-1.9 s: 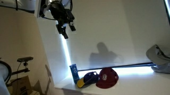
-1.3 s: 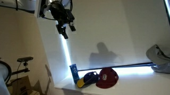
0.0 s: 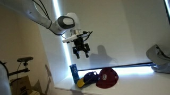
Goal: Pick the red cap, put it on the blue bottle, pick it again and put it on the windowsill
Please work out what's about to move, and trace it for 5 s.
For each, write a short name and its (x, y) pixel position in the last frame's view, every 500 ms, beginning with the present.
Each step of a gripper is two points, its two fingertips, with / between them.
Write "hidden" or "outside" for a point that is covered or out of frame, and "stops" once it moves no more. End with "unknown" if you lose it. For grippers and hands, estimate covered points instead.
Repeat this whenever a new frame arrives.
gripper: (88, 57)/(79, 59) (101, 60)/(92, 60) (100, 53)/(92, 54) (104, 52)/(96, 53) (104, 65)/(96, 66) (96, 56)/(89, 57) (107, 55)/(100, 58) (107, 57)/(100, 59) (106, 59)/(99, 61) (107, 66)/(100, 68) (105, 65)/(98, 66)

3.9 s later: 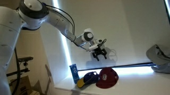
red cap: (107, 78) (107, 78) (107, 78) (107, 78) (107, 78) (107, 78) (107, 78) (107, 78) (110, 74) (108, 57) (98, 50)
gripper: (106, 59)/(99, 61) (107, 67)/(100, 69) (105, 65)/(98, 66) (104, 65)/(98, 66) (105, 69)/(98, 69) (105, 71)/(98, 71) (105, 72)/(100, 72) (103, 73)/(102, 73) (106, 70)/(105, 70) (105, 51)/(104, 51) (94, 44)/(93, 44)

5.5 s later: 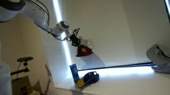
red cap: (84, 51) (76, 53) (70, 57) (72, 61) (74, 66) (75, 68) (75, 68) (75, 68) (75, 68) (75, 71) (75, 73)
gripper: (80, 48)/(80, 48) (73, 50)/(72, 51) (68, 53)/(68, 54) (69, 60)/(68, 60) (70, 60)/(68, 61) (70, 60)/(68, 61) (70, 60)/(68, 61) (70, 60)/(68, 61) (70, 58)/(68, 59) (70, 52)/(66, 53) (70, 53)/(66, 54)

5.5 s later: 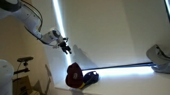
gripper: (71, 53)/(67, 54) (70, 57)/(67, 57) (70, 59)/(66, 60) (72, 59)/(70, 60) (71, 63)/(68, 63) (71, 64)/(68, 64) (71, 65)/(68, 65) (71, 66)/(68, 66) (71, 66)/(69, 66) (71, 65)/(69, 65) (70, 65)/(70, 65)

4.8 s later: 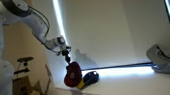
red cap: (73, 75) (73, 68) (75, 54) (80, 46) (89, 51) (98, 60) (107, 63) (112, 64) (111, 72) (112, 79) (112, 80)
gripper: (70, 65)/(70, 65) (70, 61)/(70, 61) (68, 46)/(68, 46) (74, 37)/(74, 37) (83, 41)/(83, 41) (91, 50)/(91, 50) (101, 54)/(101, 54) (105, 55)/(105, 55) (105, 61)/(105, 61) (106, 64)/(107, 64) (106, 60)/(106, 60)

